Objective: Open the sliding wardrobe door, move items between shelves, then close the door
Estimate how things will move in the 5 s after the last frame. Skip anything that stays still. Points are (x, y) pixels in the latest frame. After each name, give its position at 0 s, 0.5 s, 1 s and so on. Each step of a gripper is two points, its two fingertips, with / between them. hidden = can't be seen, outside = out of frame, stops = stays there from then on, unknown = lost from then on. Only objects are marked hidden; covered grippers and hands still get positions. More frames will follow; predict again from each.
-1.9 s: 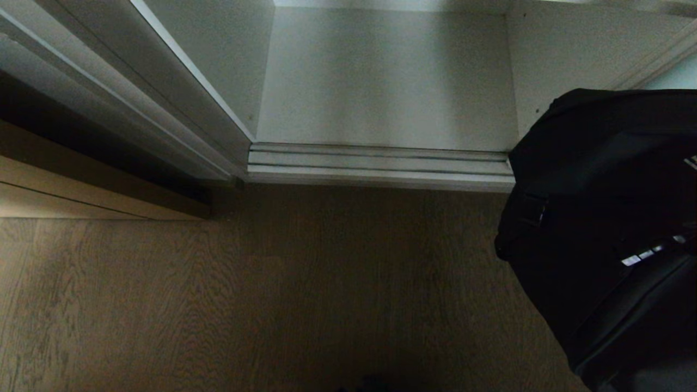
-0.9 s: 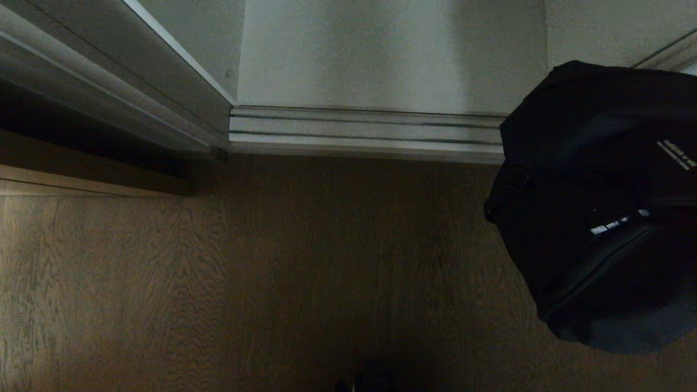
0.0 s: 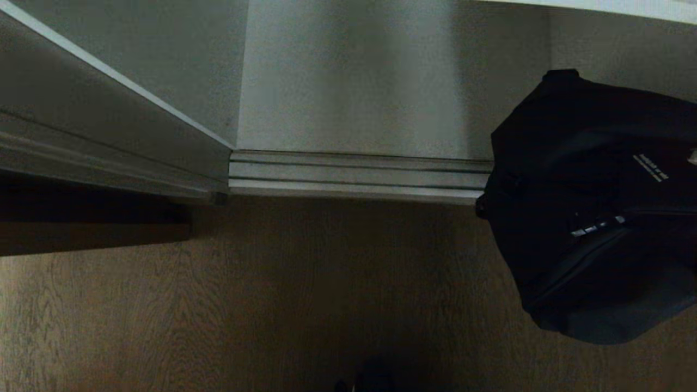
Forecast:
black backpack: (594, 207) (586, 202) (580, 185) (582, 183) (590, 149) (580, 155) (566, 142) (571, 152) (576, 159) (581, 165) (575, 177)
robot's right gripper: outside (653, 141)/(657, 142) (638, 99)/(642, 101) (642, 95)/(646, 96) (696, 90)/outside (659, 69)/(662, 71) (622, 64)/(626, 65) (633, 83)/(636, 85) (640, 109)/(643, 110) (657, 91)/(660, 92) (622, 143)/(626, 143)

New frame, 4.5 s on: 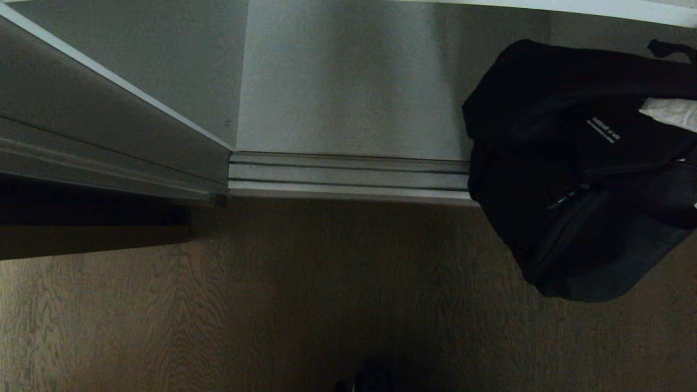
black backpack: (582, 166) (574, 178) (567, 190) (567, 178) (568, 166) (566, 163) (565, 163) (564, 164) (561, 175) (561, 174) (558, 169)
robot's right gripper: (658, 91)/(660, 92) (621, 143)/(625, 143) (627, 143)/(632, 144) (661, 99)/(666, 101) (652, 90)/(657, 92) (633, 79)/(637, 82) (634, 56)/(637, 59) (629, 86)/(631, 89) (626, 102)/(629, 105) (624, 99)/(627, 101) (612, 89)/(615, 92)

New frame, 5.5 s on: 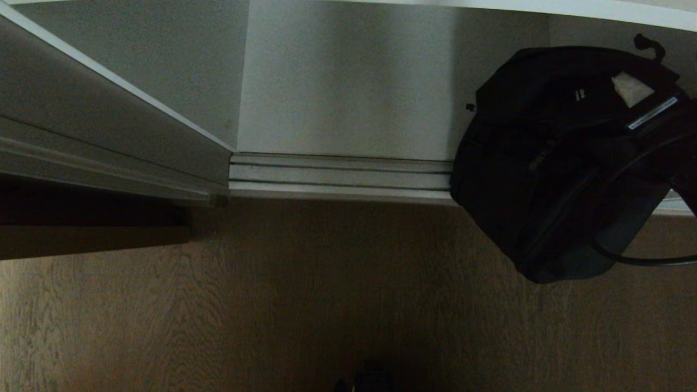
black backpack: (562, 160) (554, 168) (546, 169) (529, 171) (512, 173) (500, 174) (488, 176) (477, 181) (476, 179) (482, 168) (488, 158)
robot's right gripper: (626, 69)/(628, 73) (598, 88)/(602, 90) (580, 85)/(584, 86) (548, 96)/(552, 96) (502, 119)/(507, 116) (465, 118)/(470, 114) (455, 100)/(460, 95) (430, 113)/(435, 108) (417, 131)/(445, 103) (463, 91)/(514, 53) (460, 52)/(530, 10)

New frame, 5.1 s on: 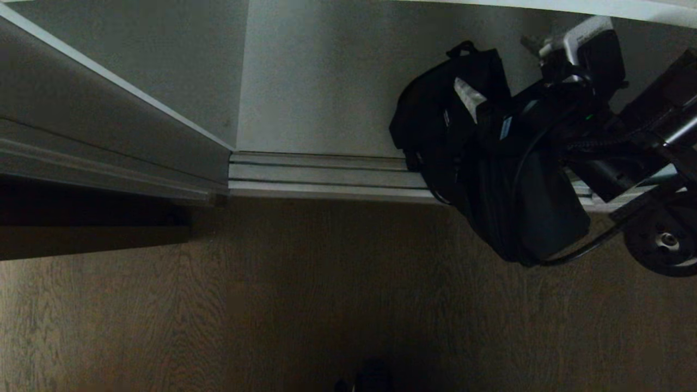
black backpack: (490, 155) (490, 169) (490, 180) (491, 180) (491, 180) (491, 180) (491, 180) (491, 180) (491, 180) (492, 174) (496, 145)
robot's right gripper: (457, 60)/(528, 17) (444, 119)/(512, 66) (456, 137)/(523, 84) (497, 121)/(576, 64) (526, 161)/(599, 105) (551, 285)/(601, 230) outside/(575, 342) outside/(559, 375) (527, 365)/(528, 364) (475, 271)/(476, 271) (472, 203)/(473, 202)

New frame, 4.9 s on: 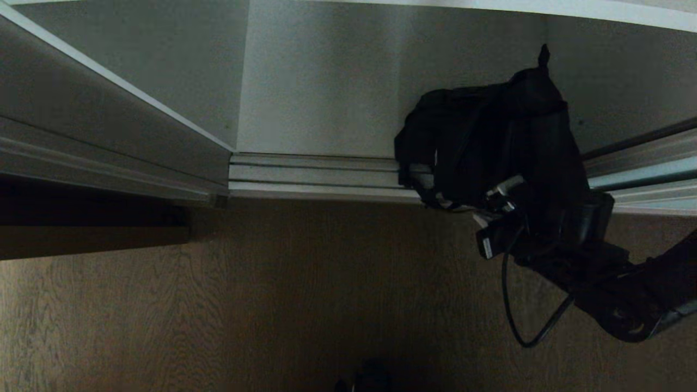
black backpack: (494, 150) (503, 113) (522, 101) (528, 104) stops
robot's right gripper: (472, 210)/(473, 210) (477, 143)/(478, 143) (488, 116)/(489, 116) (517, 107)/(519, 107) (572, 195)/(573, 194) outside outside outside outside stops

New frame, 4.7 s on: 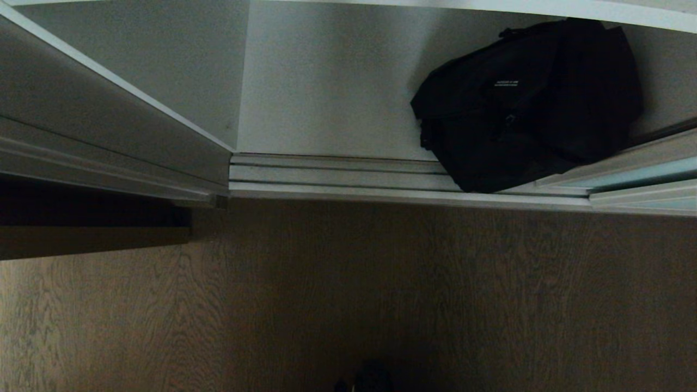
black backpack: (528, 105) (528, 105) (541, 94) (551, 85) (546, 90) (519, 116) (498, 141) (482, 162) (470, 182) (460, 201) (453, 218)

